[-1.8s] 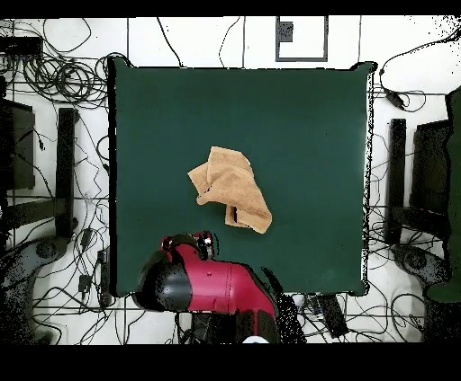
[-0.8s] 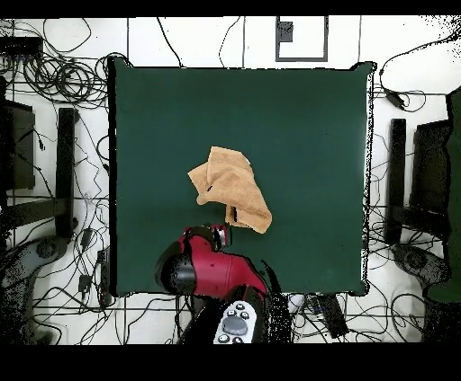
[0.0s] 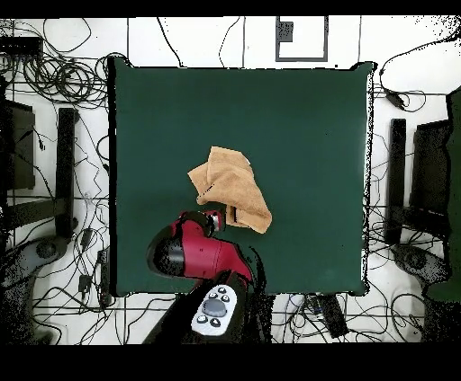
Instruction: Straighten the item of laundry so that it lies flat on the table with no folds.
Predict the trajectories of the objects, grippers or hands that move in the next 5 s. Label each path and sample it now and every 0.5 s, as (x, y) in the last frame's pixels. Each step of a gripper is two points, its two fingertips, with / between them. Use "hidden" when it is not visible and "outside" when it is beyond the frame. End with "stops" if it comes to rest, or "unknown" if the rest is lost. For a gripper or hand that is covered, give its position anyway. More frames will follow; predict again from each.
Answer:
tan towel: (231, 188) (232, 188) (232, 188) (232, 187) (232, 184) (234, 180) (241, 177) (242, 177) (243, 177) (244, 176) (244, 172)
robot gripper: (205, 211)/(224, 212) (204, 201)/(223, 202) (205, 201)/(224, 203) (203, 199)/(223, 201) (204, 192)/(223, 193) (207, 184)/(226, 185) (218, 177)/(237, 179) (220, 175)/(239, 177) (225, 175)/(238, 177) (233, 175)/(238, 176) (236, 169)/(241, 170)

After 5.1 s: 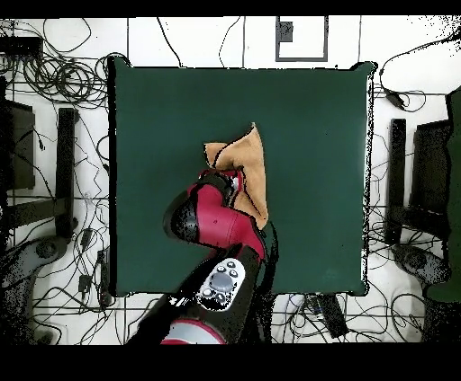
tan towel: (243, 171) (245, 152) (248, 152) (245, 166) (241, 194) (276, 215) (298, 224) (293, 219) (287, 215) (288, 215) (280, 214)
robot gripper: (236, 167)/(241, 168) (248, 152)/(253, 154) (247, 160)/(252, 161) (238, 182)/(243, 183) (233, 210)/(239, 211) (274, 232)/(279, 233) (300, 242)/(305, 243) (294, 235)/(299, 236) (280, 226)/(285, 227) (273, 218)/(278, 220) (262, 205)/(267, 208)

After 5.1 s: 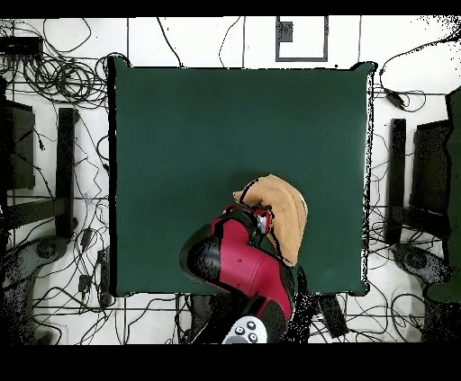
tan towel: (278, 214) (273, 205) (271, 199) (268, 196) (264, 193) stops
robot gripper: (259, 203)/(264, 205) (256, 183)/(261, 186) (252, 170)/(257, 172) (246, 165)/(251, 167) (241, 160)/(247, 163) (236, 156)/(252, 165) (234, 151)/(251, 161) (245, 147)/(264, 157) (277, 148)/(298, 159) (277, 155)/(298, 165) (272, 164)/(292, 172)

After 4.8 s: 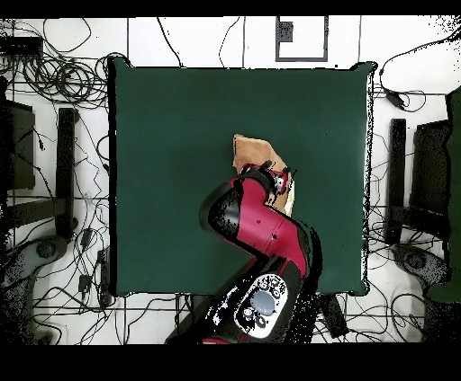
robot gripper: (274, 161)/(295, 170) (269, 168)/(287, 175) (271, 170)/(290, 178) (281, 174)/(303, 183) (282, 177)/(303, 185) (286, 180)/(306, 188) (284, 182)/(303, 190) (280, 186)/(298, 193) (278, 190)/(296, 197) (278, 192)/(296, 199) (281, 193)/(298, 199)

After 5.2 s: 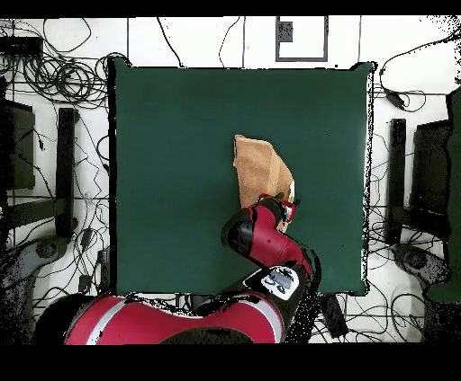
robot gripper: (282, 193)/(299, 199) (288, 196)/(294, 198) (287, 196)/(291, 198) (279, 194)/(283, 196) (276, 194)/(280, 197) (276, 195)/(279, 198) (267, 194)/(270, 198) (262, 194)/(265, 198) (257, 194)/(260, 198) (252, 193)/(255, 197) (241, 193)/(244, 196)

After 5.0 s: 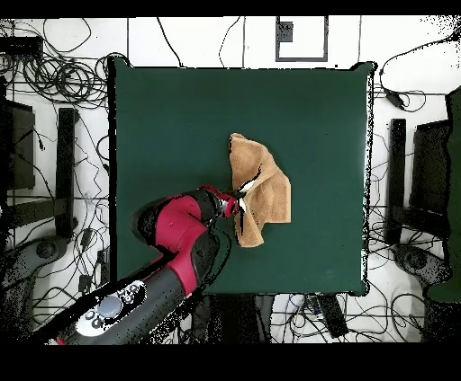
tan towel: (256, 190) (255, 190) (252, 192) (247, 195) (243, 193) (241, 192) (238, 192) (234, 190) (227, 183) (223, 181) (221, 180)
robot gripper: (241, 193)/(244, 196) (232, 192)/(234, 196) (219, 193)/(221, 197) (206, 193)/(207, 196) (200, 187)/(201, 190) (194, 185)/(195, 188) (189, 185)/(191, 189) (183, 187)/(184, 190) (176, 185)/(176, 189) (170, 179)/(173, 187) (168, 175)/(173, 189)

